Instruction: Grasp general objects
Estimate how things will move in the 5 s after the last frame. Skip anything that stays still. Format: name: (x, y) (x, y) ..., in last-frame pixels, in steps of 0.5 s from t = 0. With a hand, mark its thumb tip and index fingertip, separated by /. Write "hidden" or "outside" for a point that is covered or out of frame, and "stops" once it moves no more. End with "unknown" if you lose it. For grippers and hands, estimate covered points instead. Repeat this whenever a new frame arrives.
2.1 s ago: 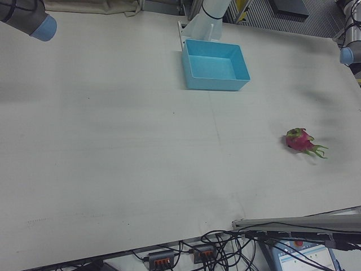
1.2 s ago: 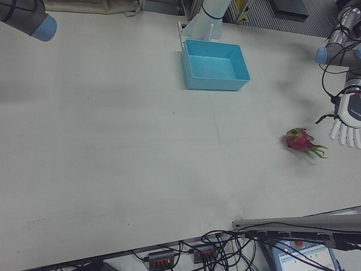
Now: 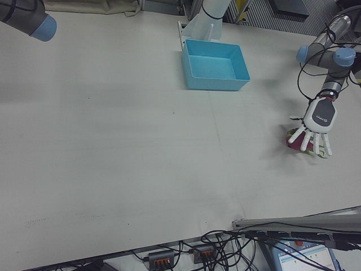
pink dragon fruit: (302, 142) (302, 142) (302, 142) (302, 142) (303, 141) (304, 140) (304, 139) (296, 131) (288, 122) (280, 108) (266, 91)
white five-fingered robot hand: (290, 117)/(290, 142) (288, 120)/(287, 145) (287, 122)/(287, 148) (289, 124)/(290, 151) (290, 127)/(292, 150) (290, 129)/(294, 148) (289, 131)/(295, 146) (284, 122)/(288, 138) (279, 113)/(280, 131) (275, 95)/(272, 113) (264, 76)/(256, 92)

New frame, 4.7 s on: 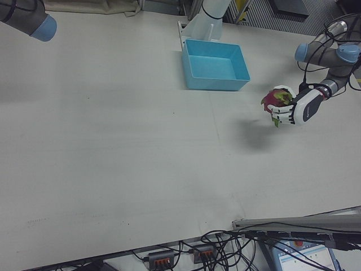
pink dragon fruit: (278, 103) (259, 85) (240, 67) (227, 51) (220, 50) (215, 54) (209, 58) (209, 61) stops
white five-fingered robot hand: (274, 88)/(269, 106) (258, 70)/(249, 85) (242, 52)/(230, 63) (231, 35)/(217, 44) (233, 33)/(215, 44) (238, 35)/(217, 50) (243, 37)/(218, 55) (261, 60)/(244, 81) (303, 92)/(300, 119) (342, 116)/(349, 150) outside

